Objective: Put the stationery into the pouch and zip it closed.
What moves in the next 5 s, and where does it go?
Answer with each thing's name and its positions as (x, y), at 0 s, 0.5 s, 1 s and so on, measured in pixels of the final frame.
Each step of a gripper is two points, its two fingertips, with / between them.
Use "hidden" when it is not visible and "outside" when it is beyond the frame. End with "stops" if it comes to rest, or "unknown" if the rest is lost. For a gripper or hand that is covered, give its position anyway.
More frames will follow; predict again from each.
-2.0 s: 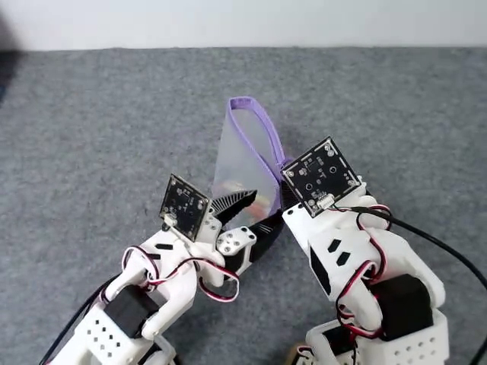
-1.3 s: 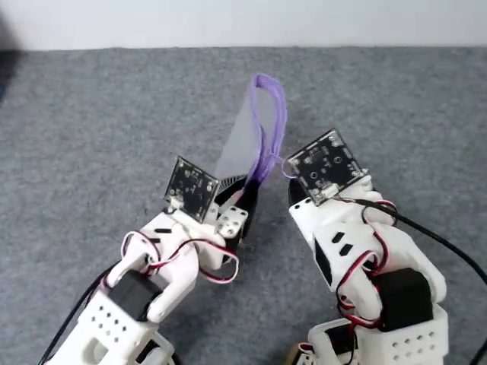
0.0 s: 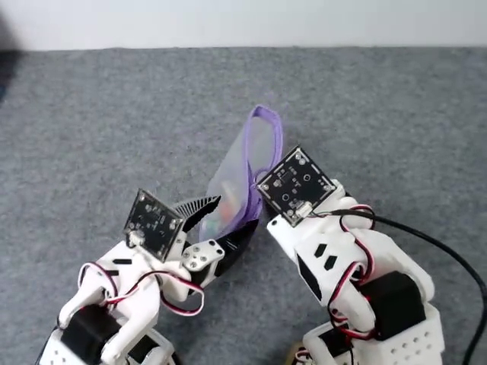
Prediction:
purple-trimmed mesh pouch: (245, 176) (245, 171) (243, 163) (247, 159) (252, 159) (255, 158) (263, 155) (295, 195) (291, 208) (288, 221) (286, 227)
orange-capped pen: (224, 207) (226, 206) hidden hidden hidden hidden hidden (268, 209) (264, 216) (260, 224) (258, 227)
white pen: (230, 198) (231, 198) hidden hidden hidden hidden hidden (272, 217) (267, 225) (262, 233) (259, 236)
white eraser: hidden hidden hidden hidden hidden hidden hidden (247, 221) (243, 226) (239, 230) (237, 232)
green and white glue stick: (213, 226) (213, 224) hidden hidden hidden hidden hidden (266, 236) (260, 243) (254, 250) (252, 252)
left gripper: (221, 196)/(259, 220) (229, 191)/(257, 211) (230, 191)/(238, 195) (231, 187)/(239, 192) (229, 190)/(238, 195) (230, 190)/(237, 194) (224, 191)/(242, 200) (186, 176)/(228, 182) (152, 190)/(180, 192) (118, 205)/(132, 202) (108, 217)/(115, 212)
right gripper: (272, 182)/(280, 177) (270, 184)/(278, 178) (274, 171)/(282, 165) (291, 127)/(299, 119) (308, 91)/(316, 85) (310, 75)/(318, 68) (342, 77)/(353, 70) (347, 126)/(356, 122) (355, 153)/(363, 150) (362, 179)/(371, 178) (364, 201)/(372, 199)

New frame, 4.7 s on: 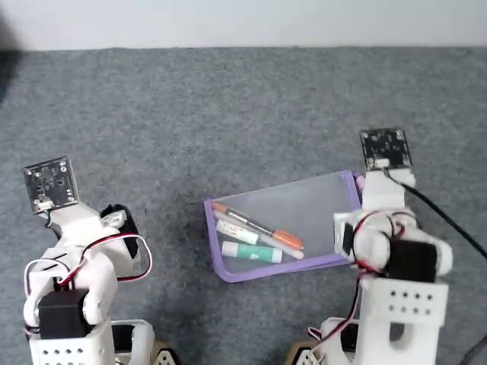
left gripper: (105, 211)/(113, 206) (110, 220)/(117, 216) (115, 230)/(121, 225) (119, 239)/(125, 234) (121, 244)/(128, 240) (127, 247)/(134, 243) stops
right gripper: (365, 190)/(374, 189) (363, 208)/(371, 207) (360, 225)/(368, 224) (357, 240)/(365, 239) (354, 242)/(363, 241) stops

